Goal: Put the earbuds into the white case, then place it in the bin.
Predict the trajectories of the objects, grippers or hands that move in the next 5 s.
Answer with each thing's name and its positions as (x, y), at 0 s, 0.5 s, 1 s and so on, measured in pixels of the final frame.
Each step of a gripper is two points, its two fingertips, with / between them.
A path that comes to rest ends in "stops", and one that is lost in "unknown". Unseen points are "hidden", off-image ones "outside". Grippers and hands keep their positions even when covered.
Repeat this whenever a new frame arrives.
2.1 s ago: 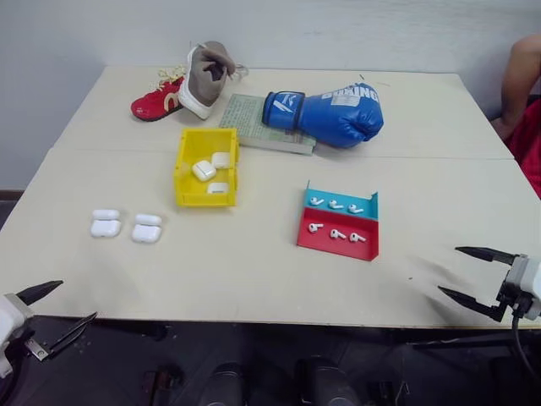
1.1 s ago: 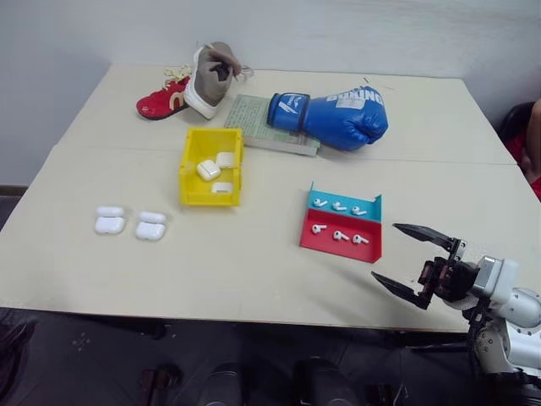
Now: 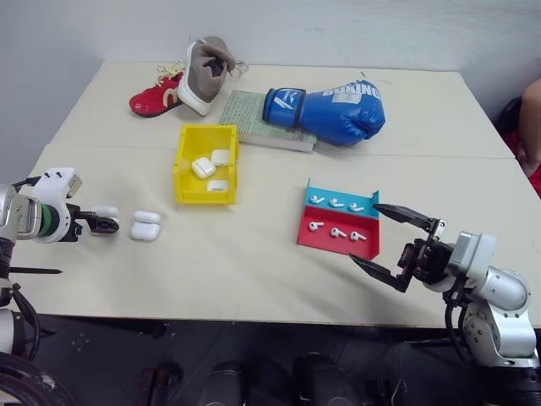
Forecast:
white earbud charging case: (105, 221) (105, 221) (105, 221) (106, 220) (102, 218) (191, 231) (265, 252) (272, 264) (272, 270) (271, 277) (270, 282)
left gripper: (116, 222)/(119, 228) (123, 222)/(127, 227) (122, 225)/(126, 232) (123, 222)/(127, 228) (116, 222)/(120, 227) (193, 223)/(209, 251) (262, 235)/(285, 280) (271, 245)/(291, 292) (271, 252)/(290, 298) (271, 259)/(288, 304) (270, 264)/(287, 309)
right gripper: (372, 205)/(348, 253) (375, 208)/(351, 256) (378, 214)/(354, 261) (379, 221)/(356, 266) (382, 229)/(360, 274) (417, 245)/(392, 285) (441, 251)/(416, 289) (429, 228)/(413, 269) (405, 230)/(394, 261) (381, 231)/(374, 253) (363, 232)/(360, 246)

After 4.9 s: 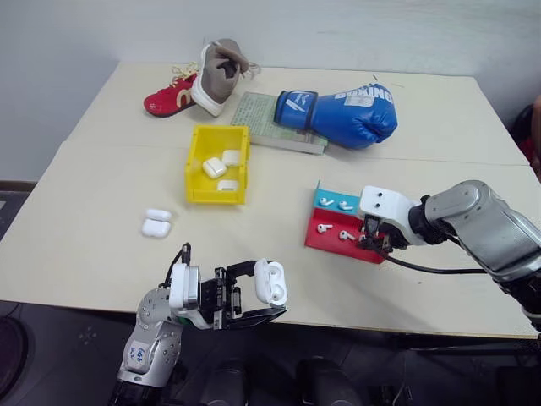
white earbud charging case: (270, 282) (268, 282) (267, 282) (268, 277) (269, 268) (273, 251) (275, 240) (279, 234) (283, 239) (286, 242) (265, 248)
white earbud: (365, 239) (365, 239) (365, 239) (362, 219) (356, 184) (325, 195) (301, 210) (289, 221) (292, 227) (295, 231) (271, 238)
left gripper: (270, 264)/(287, 309) (268, 263)/(285, 308) (267, 263)/(283, 308) (268, 257)/(284, 304) (270, 248)/(285, 298) (273, 233)/(289, 283) (275, 223)/(291, 272) (279, 218)/(293, 265) (282, 222)/(296, 270) (286, 224)/(298, 272) (265, 232)/(278, 276)
right gripper: (363, 232)/(359, 246) (363, 232)/(361, 246) (363, 234)/(361, 245) (359, 213)/(356, 224) (351, 176)/(347, 190) (320, 185)/(316, 203) (297, 199)/(294, 218) (286, 210)/(283, 229) (288, 217)/(287, 235) (296, 219)/(295, 244) (404, 231)/(387, 262)

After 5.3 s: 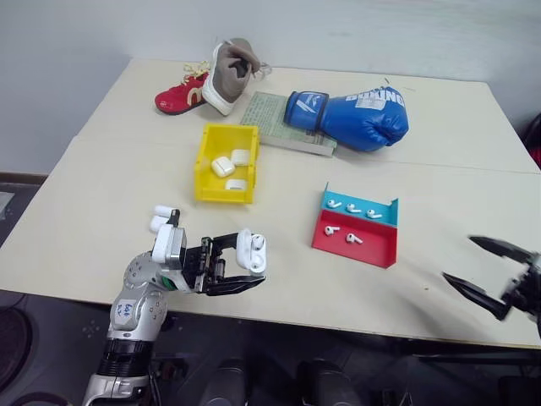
white earbud charging case: (252, 251) (264, 251) (266, 251) (266, 250) (267, 248) (267, 247) (266, 246) (265, 244) (265, 237) (264, 231) (267, 218)
white earbud: (257, 242) (270, 241) (272, 241) (271, 240) (272, 238) (272, 237) (271, 236) (270, 233) (270, 226) (269, 220) (273, 209)
white earbud: (374, 215) (363, 209) (368, 209) (366, 207) (363, 206) (363, 206) (363, 206) (365, 200) (368, 188) (371, 175) (348, 175)
left gripper: (252, 237)/(266, 278) (264, 235)/(279, 278) (266, 236)/(282, 277) (266, 236)/(282, 276) (267, 235)/(283, 274) (267, 234)/(283, 274) (266, 232)/(282, 272) (265, 229)/(281, 269) (264, 223)/(281, 263) (263, 217)/(281, 257) (266, 206)/(285, 245)
right gripper: (468, 238)/(442, 273) (421, 186)/(404, 222) (373, 178)/(369, 199) (365, 190)/(365, 206) (362, 195)/(364, 211) (360, 195)/(364, 211) (361, 198)/(364, 210) (362, 196)/(364, 205) (366, 183)/(366, 193) (370, 171)/(368, 181) (346, 170)/(344, 181)

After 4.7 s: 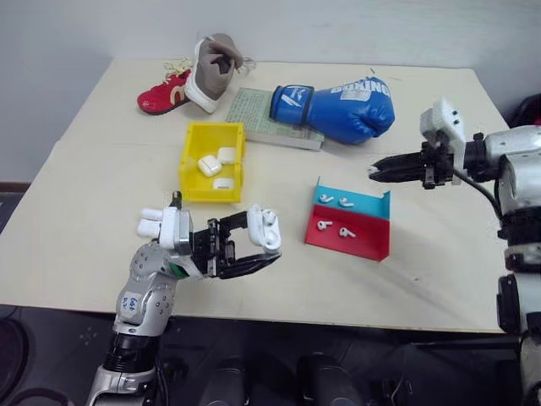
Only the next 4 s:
white earbud charging case: (264, 228) (270, 216) (277, 211) (281, 207) (279, 204) (289, 222) (298, 236) (287, 240) (210, 138)
white earbud: (269, 217) (276, 207) (284, 204) (288, 201) (284, 195) hidden hidden hidden hidden
white earbud: (373, 170) (336, 183) (305, 203) (287, 215) (287, 211) hidden hidden hidden hidden
left gripper: (263, 215)/(281, 255) (269, 204)/(288, 243) (276, 199)/(295, 237) (280, 196)/(299, 234) (277, 194)/(295, 231) (288, 210)/(299, 245) (297, 222)/(303, 256) (287, 225)/(292, 260) (203, 133)/(225, 152)
right gripper: (371, 166)/(369, 177) (334, 176)/(332, 188) (305, 192)/(303, 205) (287, 201)/(284, 217) (282, 195)/(279, 228) (286, 215)/(284, 233) (281, 228)/(281, 233) (319, 239)/(318, 243) (421, 188)/(384, 222)

